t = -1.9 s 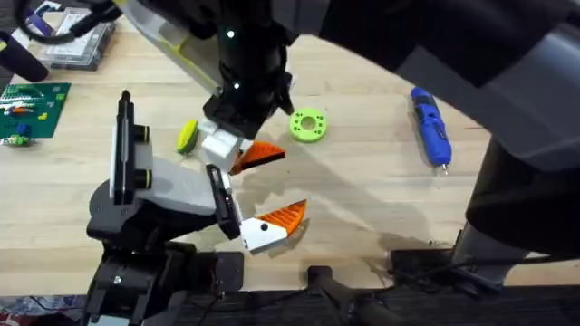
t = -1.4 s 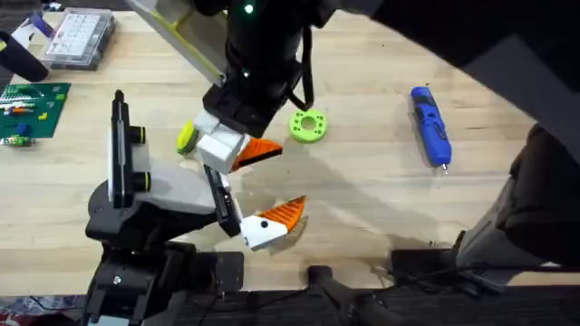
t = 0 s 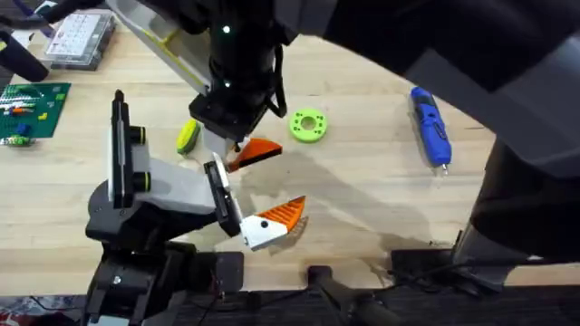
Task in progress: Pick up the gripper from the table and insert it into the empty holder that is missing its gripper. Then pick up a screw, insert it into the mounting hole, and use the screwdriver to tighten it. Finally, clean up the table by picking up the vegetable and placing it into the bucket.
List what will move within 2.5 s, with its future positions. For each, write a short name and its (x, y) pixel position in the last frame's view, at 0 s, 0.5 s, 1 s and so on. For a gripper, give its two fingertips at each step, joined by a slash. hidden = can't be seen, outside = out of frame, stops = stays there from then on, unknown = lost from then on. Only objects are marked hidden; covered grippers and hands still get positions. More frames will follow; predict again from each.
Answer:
right gripper: (223, 145)/(233, 149) (224, 145)/(233, 149) (223, 146)/(232, 150) (221, 144)/(231, 149) (209, 129)/(224, 142) (191, 102)/(211, 136)

